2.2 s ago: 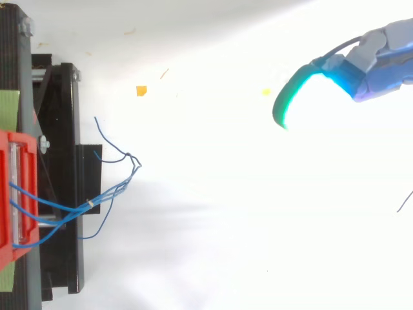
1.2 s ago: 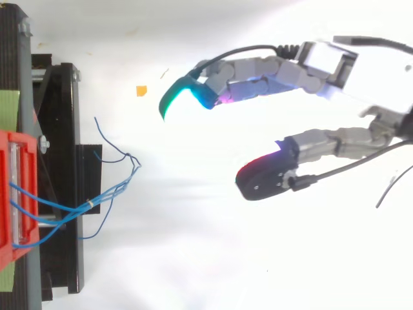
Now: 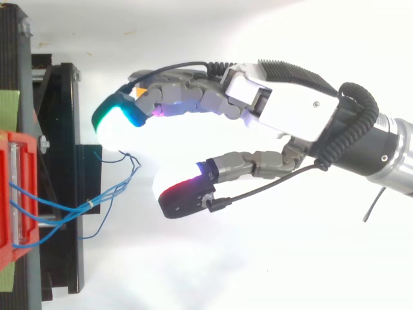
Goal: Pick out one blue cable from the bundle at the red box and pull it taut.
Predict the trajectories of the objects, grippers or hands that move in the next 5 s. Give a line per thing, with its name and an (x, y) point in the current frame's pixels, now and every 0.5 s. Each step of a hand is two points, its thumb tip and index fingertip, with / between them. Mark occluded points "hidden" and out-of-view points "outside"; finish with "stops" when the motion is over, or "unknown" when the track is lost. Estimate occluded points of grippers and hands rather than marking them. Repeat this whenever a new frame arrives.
blue cable: (98, 198) (98, 198) (98, 198) (98, 198) (98, 198) (100, 200) (104, 206) (107, 218) (105, 232) (104, 246) (106, 242)
blue cable: (92, 207) (92, 207) (92, 207) (92, 207) (92, 207) (93, 208) (97, 212) (100, 224) (99, 238) (97, 252) (98, 249)
blue cable: (89, 208) (89, 208) (89, 208) (89, 208) (89, 208) (91, 208) (95, 211) (99, 222) (100, 235) (101, 248) (104, 243)
robot hand: (159, 189)/(112, 145) (147, 196)/(102, 153) (136, 203)/(93, 162) (127, 218)/(83, 179) (118, 233)/(76, 199) (108, 231)/(83, 209) (105, 236)/(85, 216) (103, 248)/(85, 230) (103, 262)/(83, 244) (104, 275)/(80, 258) (104, 274)/(81, 257)

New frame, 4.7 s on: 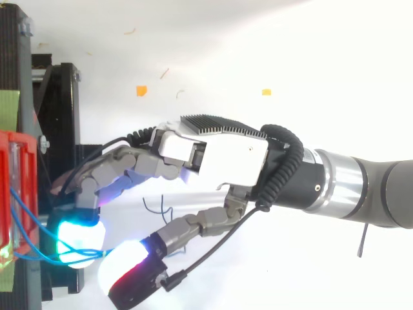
blue cable: (103, 252) (107, 235) (106, 232) (108, 231) (115, 229) (118, 226) (116, 222) (116, 221) stops
blue cable: (97, 257) (99, 243) (99, 240) (101, 239) (107, 237) (110, 236) (109, 235) (110, 237) stops
blue cable: (102, 253) (106, 236) (105, 232) (106, 232) (116, 228) (120, 225) (117, 222) (118, 220) (119, 216) stops
robot hand: (104, 281)/(79, 264) (103, 269)/(82, 252) (97, 260)/(84, 252) (98, 260)/(87, 253) (103, 264)/(96, 253) (106, 262)/(102, 250) (106, 247)/(105, 245) (107, 246)/(110, 243) (109, 251)/(114, 241) (117, 262)/(117, 241) (120, 266)/(114, 242)

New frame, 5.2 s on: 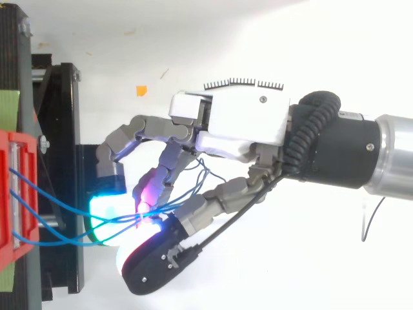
blue cable: (110, 238) (109, 237) (108, 238) (108, 239) (108, 241) (108, 246) (109, 246) (111, 254) (105, 269) (104, 268) (104, 264)
robot hand: (119, 267)/(111, 243) (112, 256)/(111, 242) (108, 254)/(109, 243) (107, 257)/(106, 244) (104, 255)/(105, 245) (102, 253)/(101, 243) (101, 255)/(100, 245) (118, 268)/(107, 246) (120, 273)/(100, 247) (114, 267)/(100, 246) (108, 259)/(102, 244)

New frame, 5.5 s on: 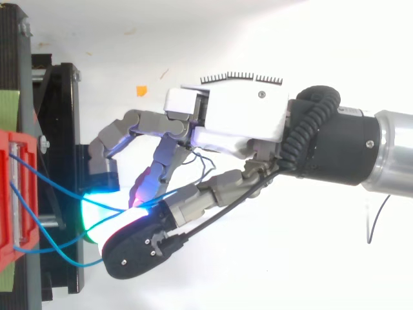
blue cable: (116, 209) (115, 208) (115, 206) (114, 208) (114, 209) (113, 211) (111, 225) (112, 227) (110, 229) (111, 220) (113, 205)
blue cable: (105, 259) (105, 258) (105, 258) (104, 259) (104, 261) (103, 263) (100, 267) (98, 273) (97, 276) (97, 272) (101, 260)
blue cable: (119, 214) (115, 212) (111, 210) (110, 211) (109, 212) (108, 212) (114, 220) (115, 223) (116, 224) (115, 223) (111, 218)
robot hand: (101, 251)/(105, 242) (97, 238)/(100, 237) (92, 226)/(94, 233) (91, 227)/(95, 233) (90, 227)/(97, 233) (88, 228)/(98, 232) (94, 239)/(97, 233) (94, 244)/(94, 237) (99, 260)/(90, 238) (95, 251)/(89, 237) (86, 231)/(86, 234)

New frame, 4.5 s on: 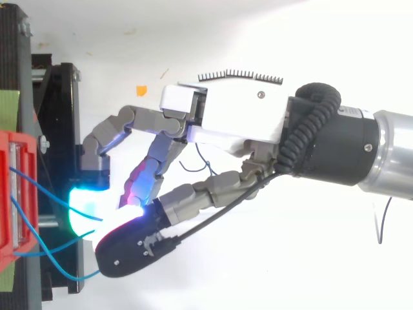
blue cable: (111, 220) (113, 205) (113, 206) (113, 208) (111, 211) (109, 216) (107, 217) (106, 218) (107, 215) stops
blue cable: (97, 272) (101, 260) (101, 262) (100, 266) (97, 273) (95, 279) (95, 278) (95, 276) (98, 271) (101, 266) (101, 265)
blue cable: (115, 223) (111, 218) (111, 219) (112, 223) (114, 230) (116, 237) (115, 237) (112, 238) (109, 237) (106, 237) (106, 238)
robot hand: (95, 251)/(89, 237) (86, 231)/(86, 234) (84, 234)/(85, 237) (83, 238)/(85, 239) (88, 249)/(85, 241) (101, 264)/(88, 243) (104, 269)/(88, 243) (95, 264)/(86, 243) (87, 250)/(86, 242) (80, 237)/(86, 241) (79, 236)/(86, 241)

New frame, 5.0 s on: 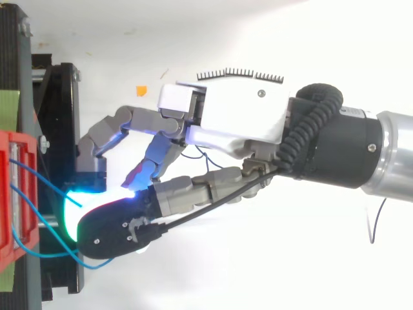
blue cable: (107, 212) (116, 200) (119, 196) (121, 186) (115, 187) (125, 185) (124, 187) (122, 187) (121, 191) (121, 196) (121, 200)
blue cable: (101, 265) (108, 250) (110, 236) (111, 236) (110, 243) (118, 249) (118, 251) (111, 250) (111, 245) stops
blue cable: (106, 238) (98, 243) (98, 236) (99, 236) (100, 242) (116, 245) (114, 249) (104, 248) stops
robot hand: (79, 236)/(86, 241) (118, 225)/(121, 231) (123, 220)/(125, 225) (128, 206)/(129, 219) (120, 205)/(119, 222) (134, 201)/(131, 218) (132, 203)/(127, 220) (131, 204)/(126, 221) (130, 209)/(125, 225) (131, 215)/(127, 230) (132, 220)/(128, 233)

